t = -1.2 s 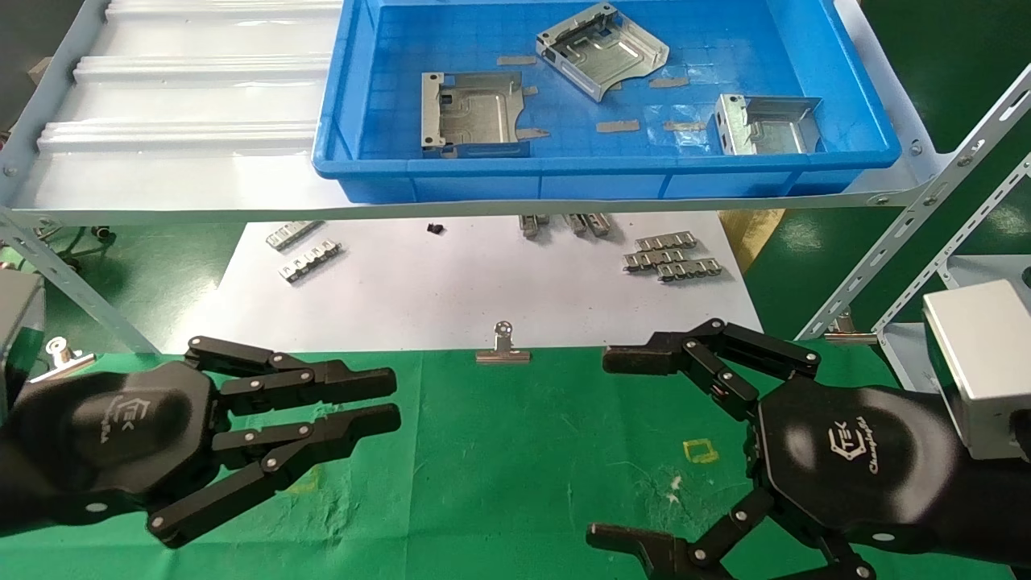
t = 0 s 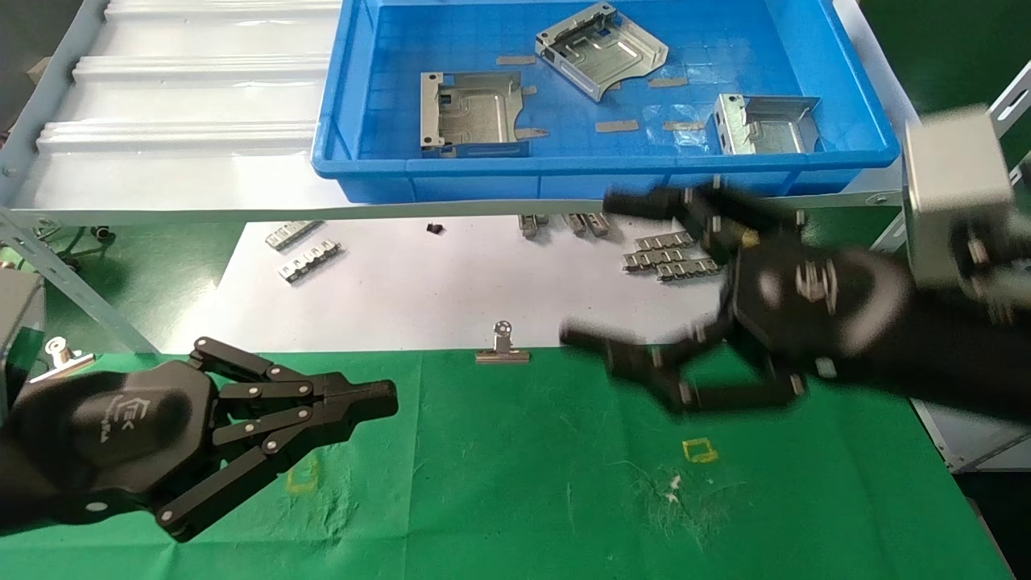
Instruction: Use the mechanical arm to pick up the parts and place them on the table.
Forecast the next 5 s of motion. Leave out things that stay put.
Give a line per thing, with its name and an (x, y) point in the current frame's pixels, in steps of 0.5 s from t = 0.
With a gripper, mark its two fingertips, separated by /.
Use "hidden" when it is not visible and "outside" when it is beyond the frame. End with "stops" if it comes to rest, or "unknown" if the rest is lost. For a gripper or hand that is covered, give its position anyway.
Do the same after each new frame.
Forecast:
square metal bracket: (601, 50) (601, 50) (601, 50) (600, 50) (597, 51) (594, 52) hidden (642, 114) (683, 324) (697, 420) (710, 431)
robot's left gripper: (396, 385)/(395, 378) (396, 385)/(395, 378) (395, 394)/(394, 369) (388, 424)/(386, 345) (371, 453)/(371, 325) (365, 462)/(366, 320) stops
robot's right gripper: (589, 317)/(621, 221) (539, 68)/(592, 16) (552, 94)/(601, 51) (550, 106)/(589, 78) (560, 84)/(579, 70) (583, 43)/(588, 39) (618, 3)/outside (641, 151)/(642, 146) (702, 397)/(701, 392) (712, 489)/(711, 484) (724, 503)/(723, 499)

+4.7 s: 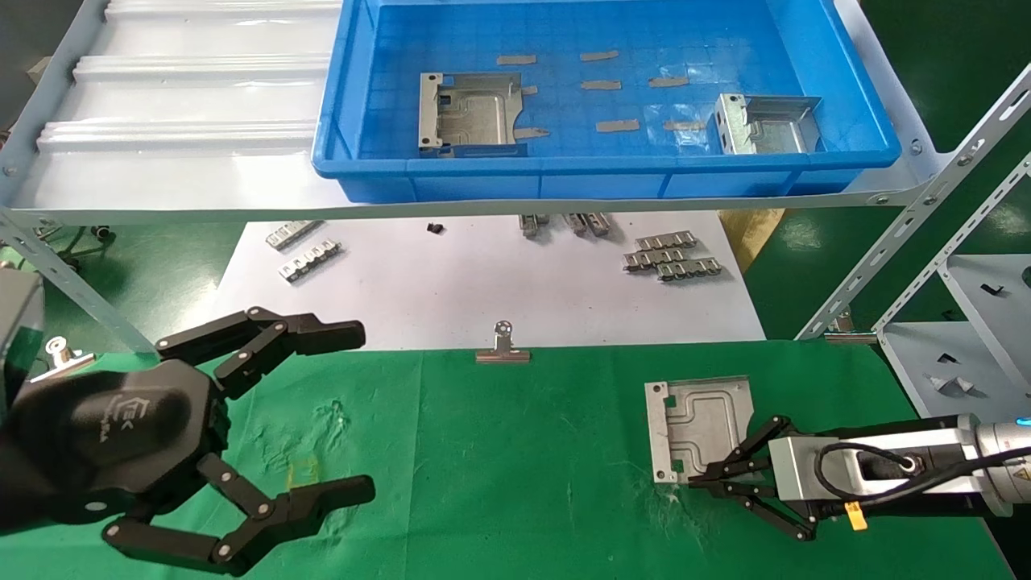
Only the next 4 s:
robot's right gripper: (714, 498)/(713, 494) (730, 502)/(729, 498) (722, 482)/(721, 474) (687, 424)/(687, 390) (680, 437)/(682, 371) (653, 446)/(661, 359) (633, 457)/(644, 358) (625, 488)/(634, 369) (626, 539)/(630, 394)

